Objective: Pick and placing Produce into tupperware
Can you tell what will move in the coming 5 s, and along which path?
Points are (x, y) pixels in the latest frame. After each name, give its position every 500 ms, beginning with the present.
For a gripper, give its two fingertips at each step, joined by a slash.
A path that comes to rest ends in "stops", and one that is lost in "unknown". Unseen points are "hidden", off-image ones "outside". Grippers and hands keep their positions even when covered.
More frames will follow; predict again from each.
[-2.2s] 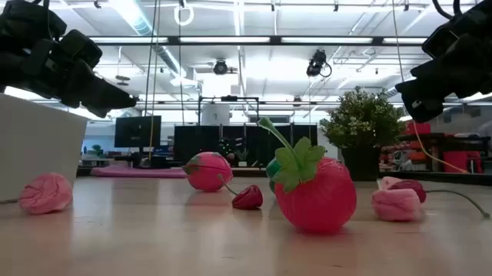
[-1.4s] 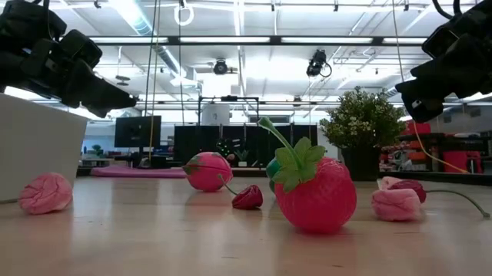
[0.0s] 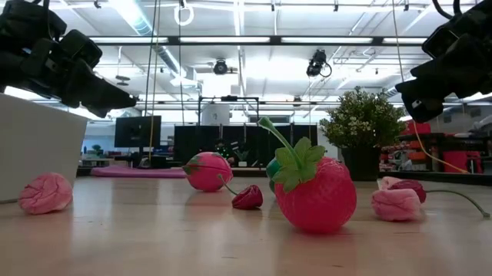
pink toy strawberry: (208, 172) (208, 172) (208, 172) (208, 172) (208, 172) (208, 172) (209, 171) (209, 172) (208, 172) (220, 173) (232, 174)
robot's left gripper: (134, 104)/(128, 98) (143, 60)/(137, 49) (144, 11)/outside (178, 28)/(179, 4) (195, 96)/(206, 79) (195, 145)/(207, 132) (216, 156)/(232, 142) (209, 157)/(229, 142) (191, 161)/(211, 146) (199, 175)/(216, 165) (215, 181)/(229, 171)

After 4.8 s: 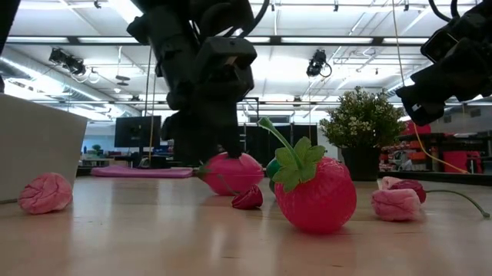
pink toy strawberry: (231, 174) (234, 173) (233, 173) (231, 173) (220, 161) (169, 102) (74, 61) hidden hidden hidden hidden
white plastic container: (38, 149) (38, 149) (38, 149) (38, 149) (38, 149) (38, 149) (38, 149) (41, 148) (45, 148) (49, 147) (51, 147)
robot's left gripper: (214, 181)/(230, 170) (216, 183)/(231, 172) (223, 182)/(240, 171) (228, 191)/(245, 182) (228, 180)/(246, 169) (203, 115)/(218, 93) (84, 75)/(92, 44) outside outside (8, 113)/(7, 100) (42, 88)/(45, 58)

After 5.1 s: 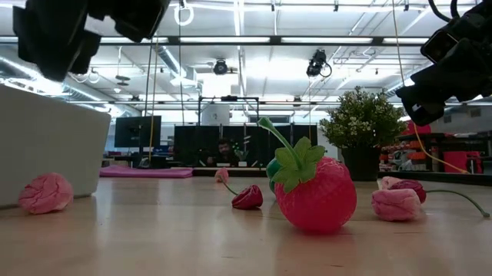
white plastic container: (52, 147) (52, 147) (50, 147) (43, 148) (38, 149) hidden hidden hidden hidden hidden hidden
wrinkled pink cherry: (45, 193) (45, 193) (45, 193) (45, 193) (39, 193) (23, 192) (6, 192) (20, 156) (42, 111) (64, 66) hidden
robot's left gripper: (56, 78)/(60, 43) (132, 90)/(130, 63) (120, 142)/(103, 127) (62, 150)/(30, 138) (64, 160)/(33, 149) (59, 192)/(27, 190) (37, 193)/(2, 193) (8, 194)/outside outside (65, 64)/(64, 64) outside

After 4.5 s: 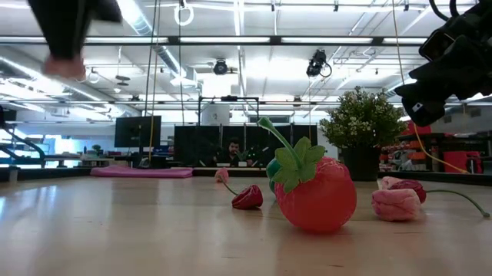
robot's left gripper: (65, 64)/(64, 64) outside outside outside outside outside outside (132, 18)/(139, 10) (194, 22)/(200, 14) (196, 24)/(202, 17) (205, 32)/(210, 27)
robot's right gripper: (410, 77)/(396, 93) (410, 77)/(396, 93) (410, 77)/(396, 93) (410, 77)/(396, 93) (410, 77)/(396, 93) (410, 77)/(396, 93) (410, 77)/(396, 93) (410, 77)/(396, 93) (405, 74)/(392, 89) (408, 80)/(392, 91) (377, 75)/(363, 82)

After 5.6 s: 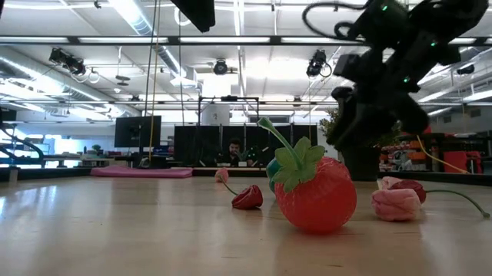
small red toy fruit: (332, 171) (332, 171) (331, 171) (315, 146) (239, 25) hidden hidden hidden hidden hidden hidden
robot's left gripper: (206, 31)/(211, 27) (207, 30)/(211, 27) (207, 30)/(211, 27) (209, 30)/(211, 28) (166, 11)/(167, 11) outside stops
robot's right gripper: (335, 151)/(327, 145) (322, 164)/(317, 159) (323, 173)/(318, 169) (310, 160)/(310, 159) outside outside outside outside outside outside outside/(289, 5)

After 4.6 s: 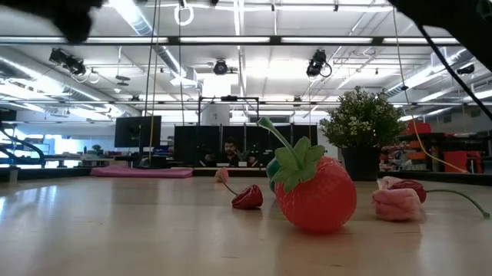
pale pink cherry: (391, 187) (391, 187) (391, 187) (391, 187) (391, 187) (391, 187) (391, 187) (391, 187) (389, 186) (364, 163) hidden
robot's left gripper: outside outside (169, 46)/(173, 46) (212, 99)/(221, 101) (222, 113)/(230, 115) (221, 115)/(230, 117) (222, 115)/(231, 117) (224, 120)/(234, 122) (209, 134)/(219, 137) (176, 105)/(182, 109) (153, 52)/(158, 51)
robot's right gripper: outside outside (431, 34)/(415, 46) (457, 143)/(436, 147) (423, 108)/(403, 113) (409, 96)/(392, 101) (414, 142)/(383, 140) (402, 184)/(376, 175) (397, 193)/(381, 186) (363, 167)/(359, 166) (305, 38)/(302, 41)

